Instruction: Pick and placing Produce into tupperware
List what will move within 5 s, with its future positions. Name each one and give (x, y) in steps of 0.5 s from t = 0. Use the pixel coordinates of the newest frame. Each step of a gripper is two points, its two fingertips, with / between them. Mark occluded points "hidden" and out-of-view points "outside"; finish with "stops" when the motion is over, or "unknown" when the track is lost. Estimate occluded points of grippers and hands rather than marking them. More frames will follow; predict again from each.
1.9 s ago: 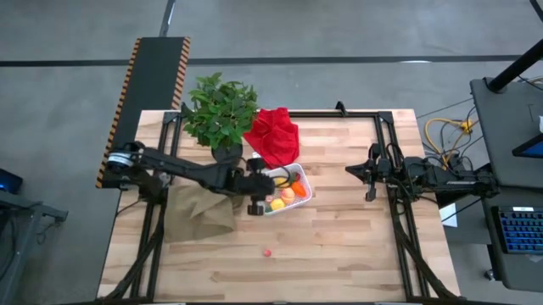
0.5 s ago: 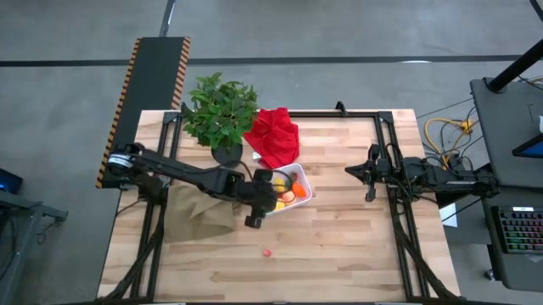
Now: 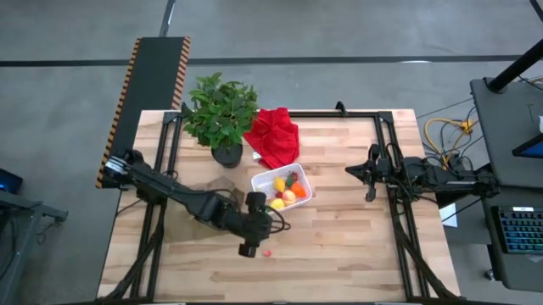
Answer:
small red toy fruit: (267, 252) hidden hidden hidden hidden hidden hidden hidden hidden hidden (271, 191)
robot's left gripper: (272, 219)/(269, 235) (272, 239)/(269, 254) (273, 248)/(270, 262) (273, 250)/(270, 262) (272, 254)/(271, 256) (276, 235)/(276, 237) (278, 187)/(279, 189) (276, 195)/(277, 197) (283, 194)/(286, 204) (304, 187)/(304, 188) (275, 166)/(275, 166)

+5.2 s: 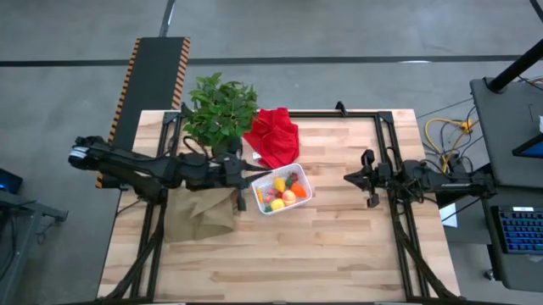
robot's left gripper: (267, 164)/(267, 164) (232, 170)/(232, 170) (212, 166)/(212, 166) (202, 168)/(202, 168) (210, 175)/(210, 175) (212, 182)/(212, 182) stops

